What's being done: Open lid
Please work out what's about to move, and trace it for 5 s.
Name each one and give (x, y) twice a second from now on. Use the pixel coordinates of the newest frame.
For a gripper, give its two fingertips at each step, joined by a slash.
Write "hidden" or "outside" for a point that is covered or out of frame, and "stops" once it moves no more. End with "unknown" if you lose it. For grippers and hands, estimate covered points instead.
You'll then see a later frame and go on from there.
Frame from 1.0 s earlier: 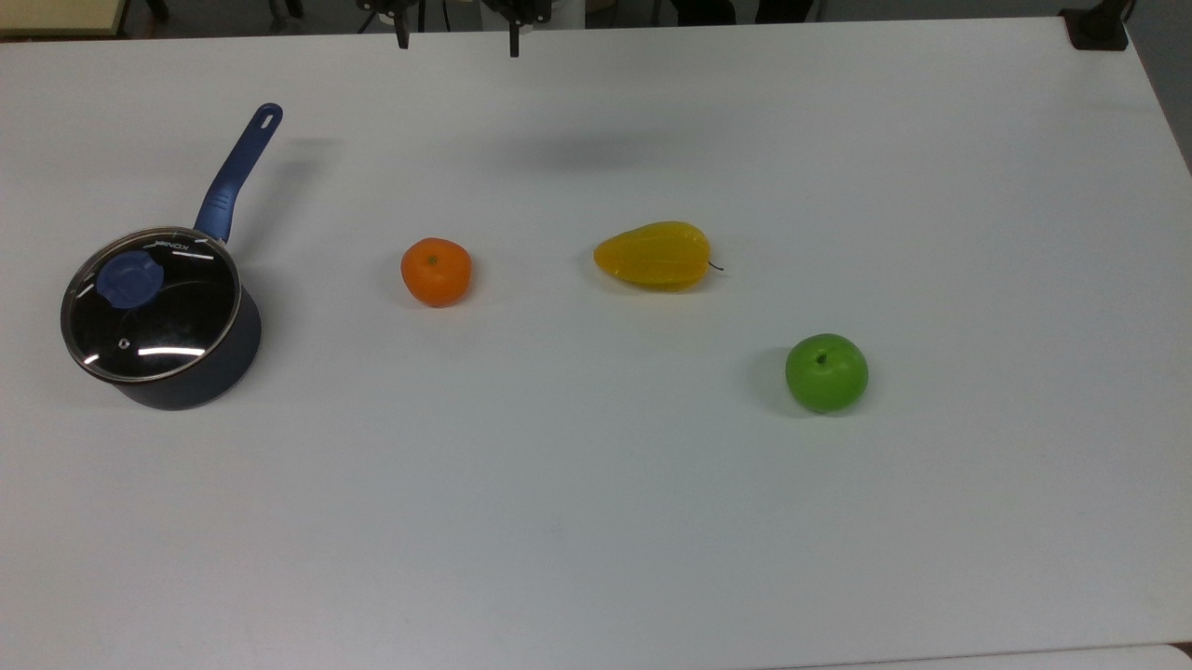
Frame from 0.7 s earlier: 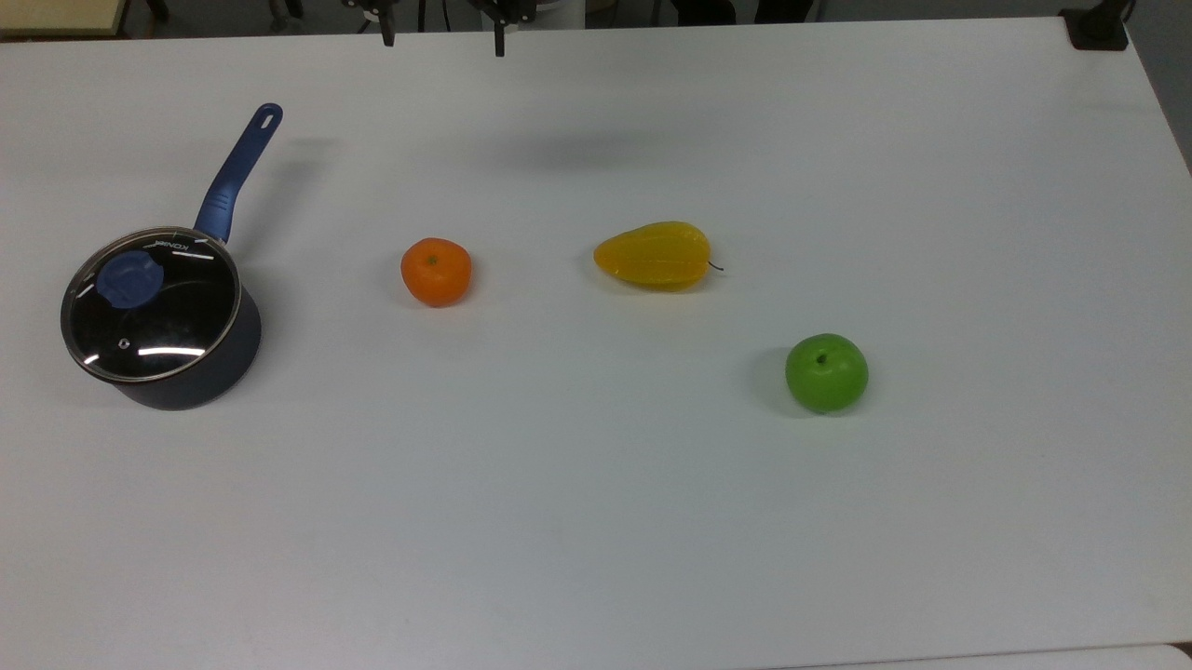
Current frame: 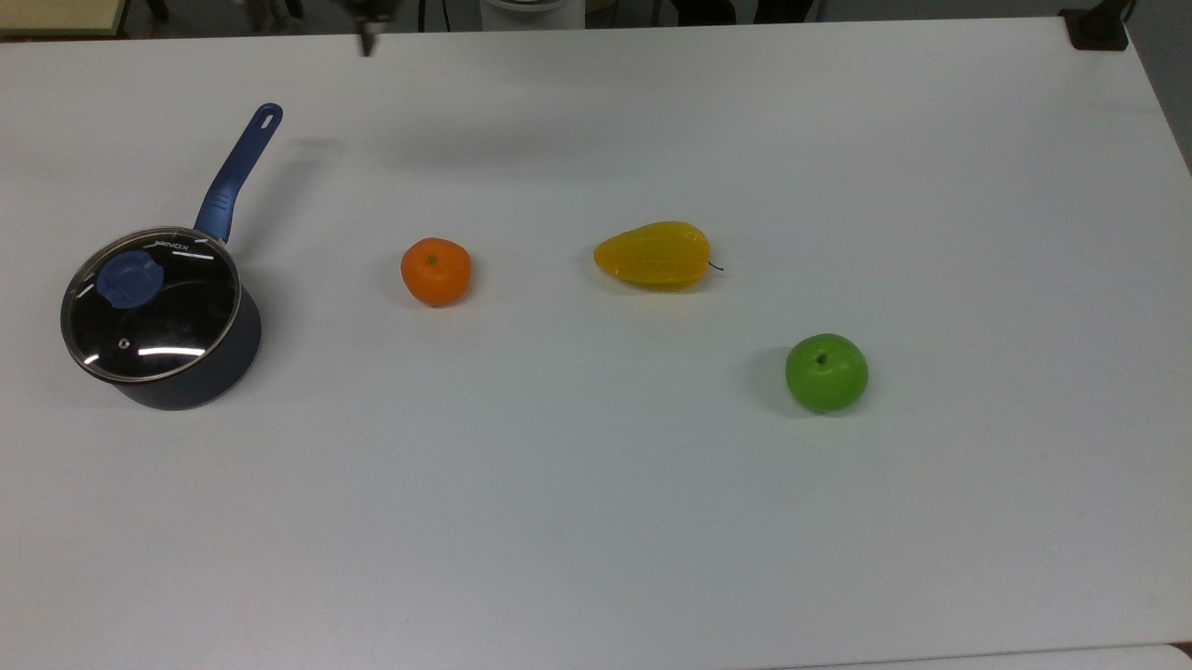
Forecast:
glass lid with blue knob: (151, 303) (151, 303) (151, 303) (151, 303) (151, 303) (150, 303) (145, 303) (137, 301) (272, 328) (464, 346) (563, 356)
gripper: (263, 27)/(363, 51) (115, 118)/(202, 155) (93, 224)/(173, 262) (109, 265)/(184, 303) (106, 267)/(178, 303) (100, 262)/(163, 300) (107, 271)/(156, 301) (91, 262)/(141, 292) (229, 295)/(288, 320) (460, 321)/(520, 339) (538, 337)/(595, 348)

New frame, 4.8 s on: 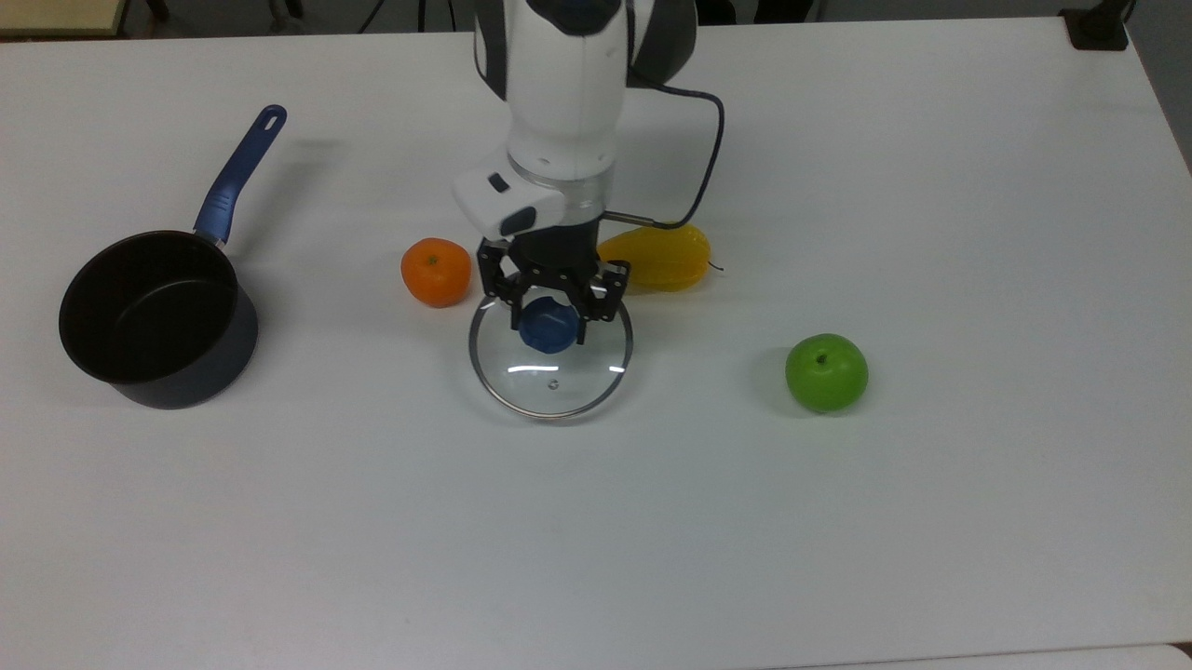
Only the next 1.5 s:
glass lid with blue knob: (551, 348) (578, 366) stops
gripper: (517, 326)/(575, 339) (552, 352)/(610, 361) (547, 354)/(612, 364) (524, 324)/(611, 340)

